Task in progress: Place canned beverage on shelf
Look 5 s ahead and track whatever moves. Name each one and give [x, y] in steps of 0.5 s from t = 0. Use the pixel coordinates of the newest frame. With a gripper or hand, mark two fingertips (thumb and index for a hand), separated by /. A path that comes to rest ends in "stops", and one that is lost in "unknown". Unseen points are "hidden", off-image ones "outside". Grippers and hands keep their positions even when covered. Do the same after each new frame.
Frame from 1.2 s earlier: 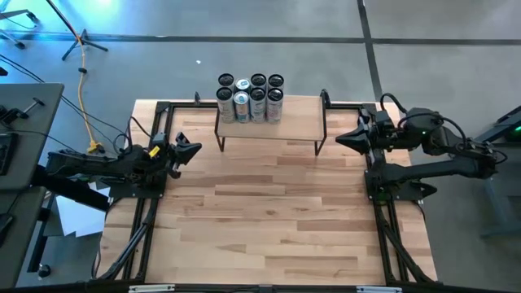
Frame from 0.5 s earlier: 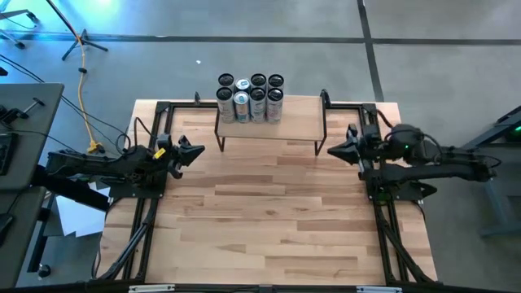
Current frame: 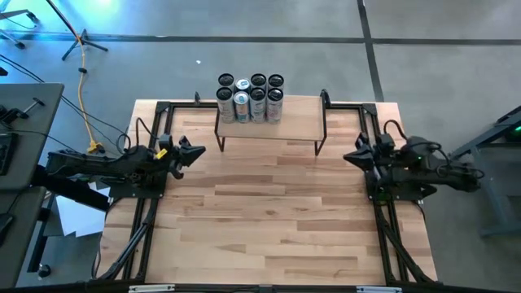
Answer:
human hand: outside outside outside outside outside outside outside [0, 224]/[14, 223] outside [0, 224]/[11, 218] [0, 221]/[7, 215]
robot's right gripper: [343, 157]/[343, 157] [336, 168]/[336, 168] [327, 175]/[327, 175] [328, 179]/[328, 179] stops

